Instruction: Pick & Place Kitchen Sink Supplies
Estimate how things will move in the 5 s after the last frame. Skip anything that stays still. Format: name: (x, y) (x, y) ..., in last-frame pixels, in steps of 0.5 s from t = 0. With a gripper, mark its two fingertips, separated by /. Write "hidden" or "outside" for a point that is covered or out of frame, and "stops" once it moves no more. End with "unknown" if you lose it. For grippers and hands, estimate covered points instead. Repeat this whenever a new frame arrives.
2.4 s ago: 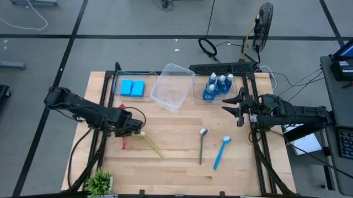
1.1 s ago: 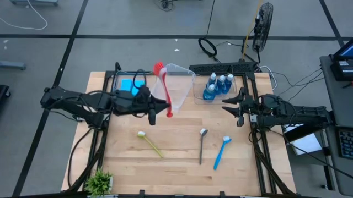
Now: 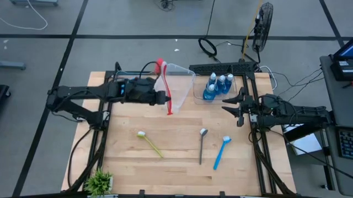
red dish brush: (165, 84) (166, 84) (167, 84) (168, 84) (170, 86) (173, 90) stops
robot's left gripper: (169, 98)/(171, 98) (168, 93)/(170, 93) (166, 91)/(168, 90) (169, 93)/(171, 92) (168, 91)/(172, 88) (167, 88)/(172, 84) (152, 97)/(157, 96) (144, 118)/(150, 118) (145, 134)/(154, 133) (146, 146)/(152, 144) (147, 147)/(154, 142)

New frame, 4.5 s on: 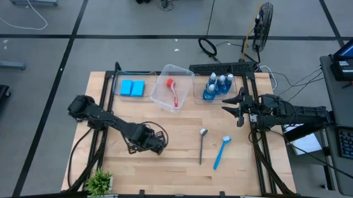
yellow-green dish brush: (149, 143) (149, 143) (150, 143) (152, 140) (158, 134) (165, 123) (167, 110) (167, 89) (169, 82) (170, 84) (171, 87)
robot's left gripper: (146, 146)/(152, 144) (147, 147)/(154, 142) (149, 145)/(155, 140) (150, 143)/(150, 143) (159, 134)/(159, 134) (171, 123)/(171, 124) (173, 111)/(173, 111) (169, 84)/(170, 84) (171, 77)/(171, 77) (173, 82)/(173, 83) (173, 87)/(174, 87)

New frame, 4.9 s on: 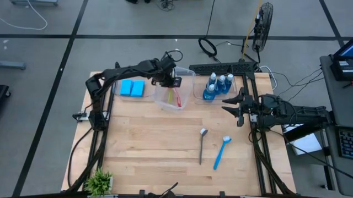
robot's left gripper: (173, 87)/(173, 87) (171, 87)/(175, 87) (174, 76)/(179, 76) (171, 84)/(175, 87) (165, 95)/(171, 101) (161, 99)/(167, 105) (155, 104)/(158, 110) (145, 105)/(147, 112) stops
robot's right gripper: (222, 107)/(222, 102) (222, 107)/(222, 102) (222, 106)/(222, 102) (222, 106)/(222, 102) (222, 110)/(222, 106) (225, 117)/(223, 113) (219, 119)/(218, 114) (214, 125)/(214, 121) (225, 139)/(228, 137) (229, 139)/(233, 139) (222, 144)/(227, 144)

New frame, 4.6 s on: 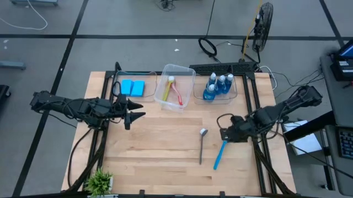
blue dish brush: (222, 151) (222, 151) (222, 151) (222, 152) (223, 152) (219, 145) (213, 133) (211, 123) (210, 114) (202, 98) (189, 85)
robot's right gripper: (228, 141)/(233, 141) (222, 144)/(227, 145) (220, 147)/(225, 148) (220, 148)/(223, 149) (220, 149)/(220, 149) (217, 144)/(217, 144) (209, 132)/(209, 132) (204, 122)/(204, 122) (206, 123)/(206, 123) (200, 96)/(200, 95) (186, 82)/(186, 81)

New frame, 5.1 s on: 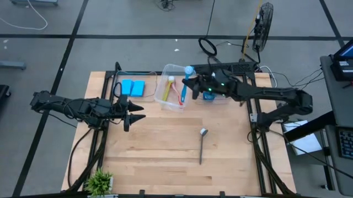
blue dish brush: (186, 83) (183, 84) (179, 85) (179, 85) (176, 85) (174, 88) stops
robot's right gripper: (184, 80)/(184, 80) (178, 79)/(178, 79) (176, 83)/(177, 82) (176, 84)/(177, 83) (174, 87)/(177, 84) (174, 87)/(177, 84) (185, 96)/(184, 91) (202, 122)/(203, 119) (206, 137)/(209, 134) (201, 142)/(205, 140) (199, 142)/(204, 140)

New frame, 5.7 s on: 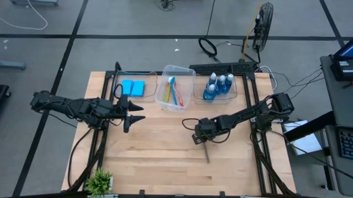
gray dish brush: (205, 144) (203, 142) (201, 122) (198, 98) (194, 80) (189, 73) (183, 72) (178, 80) (176, 83) (176, 84) (175, 87)
robot's right gripper: (201, 138)/(203, 137) (201, 139)/(201, 138) (190, 125)/(190, 125) (195, 105)/(194, 104) (197, 72)/(198, 71) (192, 64)/(192, 63) (183, 67)/(183, 67) (177, 74)/(178, 74) (176, 77)/(176, 77) (175, 79)/(176, 79) (174, 81)/(175, 80)

